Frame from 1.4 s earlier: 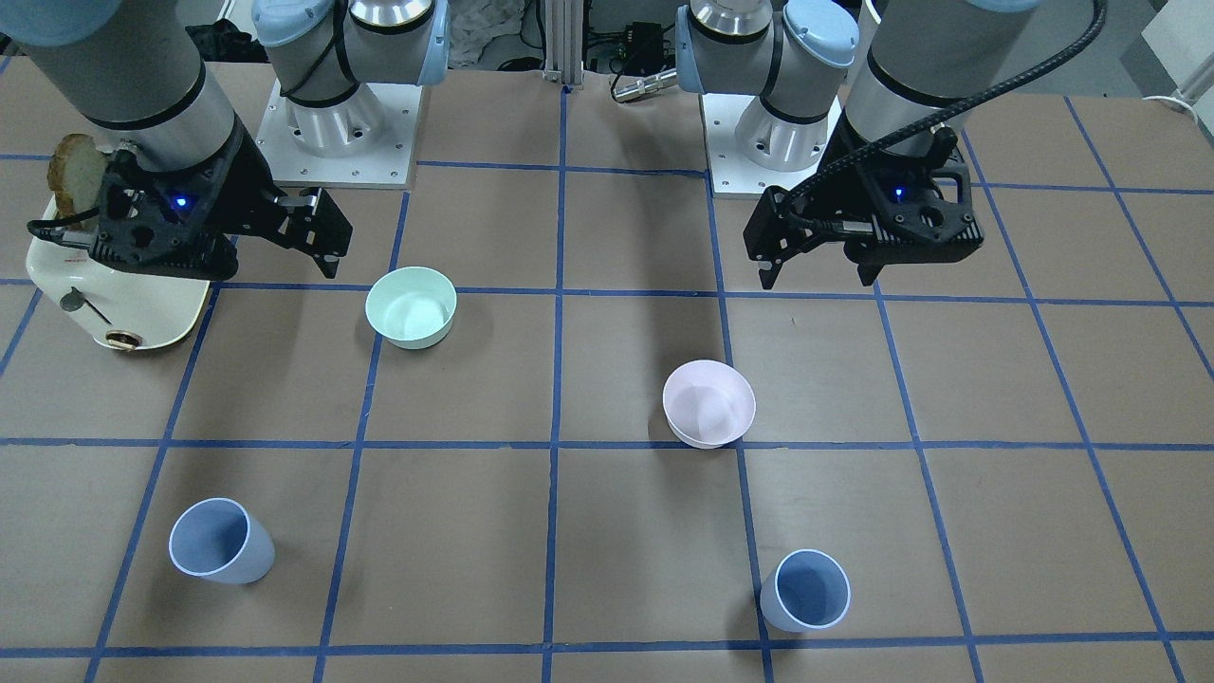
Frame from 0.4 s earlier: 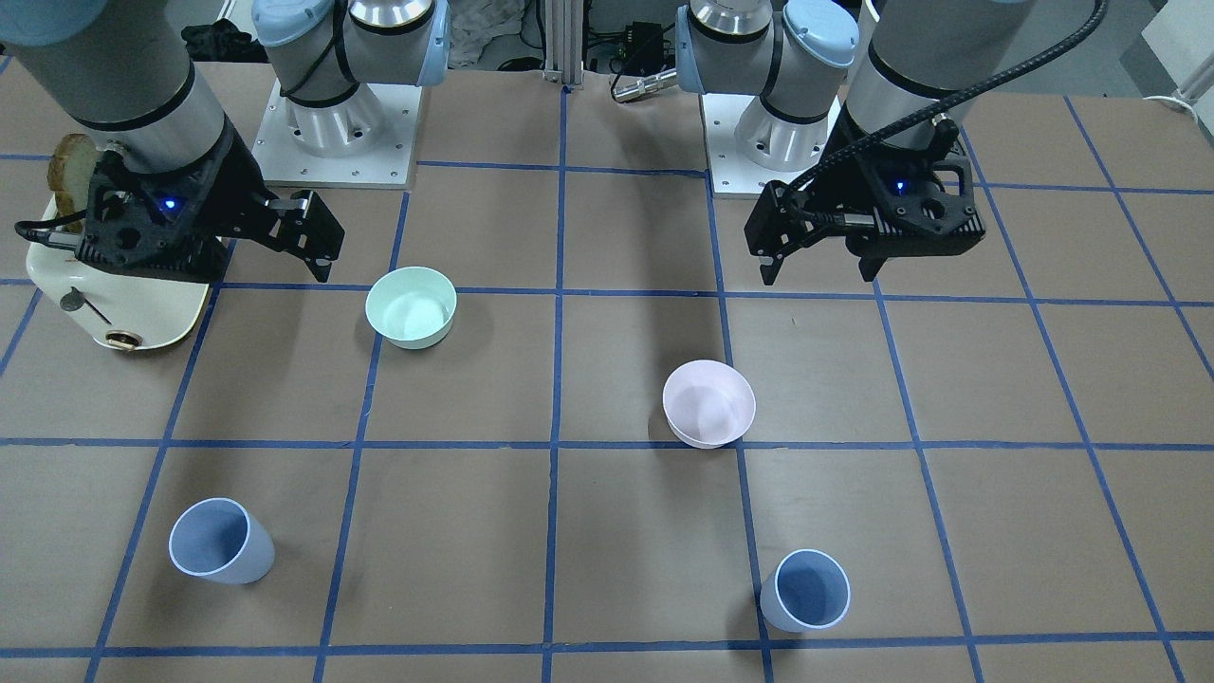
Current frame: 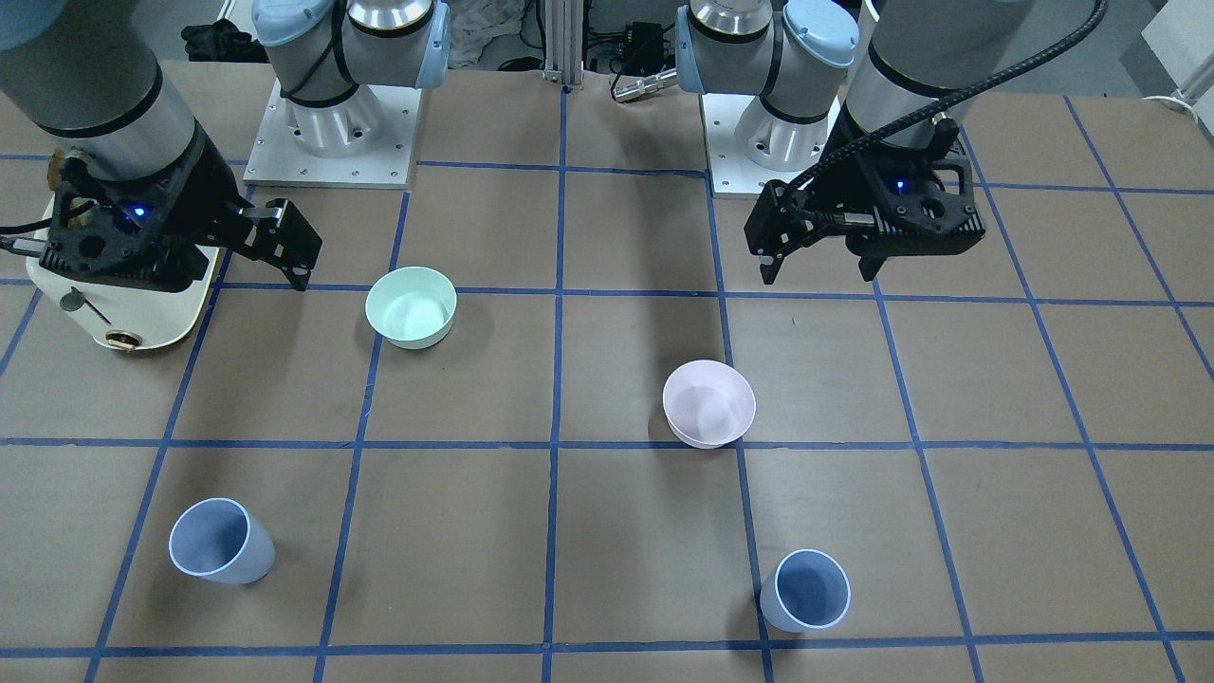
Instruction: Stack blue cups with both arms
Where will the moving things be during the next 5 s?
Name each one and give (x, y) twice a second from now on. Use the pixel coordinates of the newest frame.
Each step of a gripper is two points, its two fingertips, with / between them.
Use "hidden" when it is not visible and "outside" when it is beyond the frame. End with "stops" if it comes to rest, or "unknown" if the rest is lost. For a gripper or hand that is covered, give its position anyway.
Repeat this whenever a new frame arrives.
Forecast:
blue cup: (222, 541) (222, 541) (222, 541) (222, 541) (222, 541) (222, 541) (222, 537) (223, 530) (219, 524) (196, 528) (198, 525)
blue cup: (804, 592) (804, 592) (804, 592) (804, 592) (804, 592) (804, 592) (794, 589) (773, 583) (737, 563) (634, 483) (578, 437)
robot's left gripper: (859, 275)/(769, 279) (859, 275)/(769, 279) (857, 285)/(768, 288) (853, 327)/(764, 331) (832, 469)/(747, 471) (820, 559)/(736, 551) (806, 588)/(731, 578) (784, 591)/(775, 590) (695, 557)/(690, 556) (563, 473)/(559, 473) (558, 431)/(543, 430)
robot's right gripper: (304, 284)/(211, 273) (281, 310)/(187, 298) (200, 411)/(103, 395) (180, 512)/(84, 503) (196, 525)/(107, 520) (223, 517)/(142, 512) (228, 516)/(156, 510) (205, 517)/(183, 515) (192, 520)/(186, 519) (158, 529)/(151, 528) (156, 519)/(149, 518)

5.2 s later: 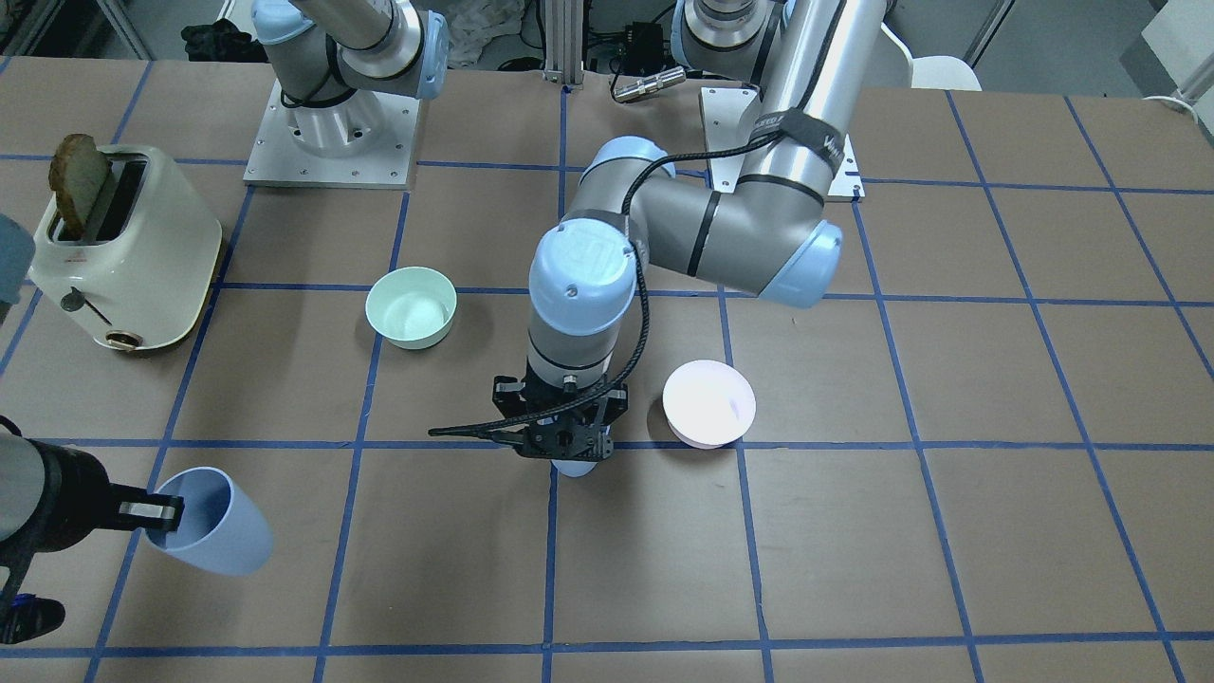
blue cup: (211, 522) (333, 471) (479, 411) (546, 389) (567, 386) (586, 384) (581, 389) (582, 398) (591, 412) (586, 419) (569, 415)
robot's left gripper: (576, 430)/(541, 428) (701, 408)/(618, 414) (849, 338)/(760, 347) (872, 316)/(784, 325) (869, 337)/(780, 341) (870, 333)/(780, 336) stops
robot's right gripper: (175, 514)/(168, 513) (274, 475)/(267, 474) (452, 396)/(445, 395) (538, 357)/(532, 355) (554, 366)/(548, 365) (553, 371)/(547, 369) (546, 377)/(540, 375) (544, 379)/(538, 378) (544, 383)/(536, 381) (538, 400)/(482, 384) (407, 368)/(312, 354)

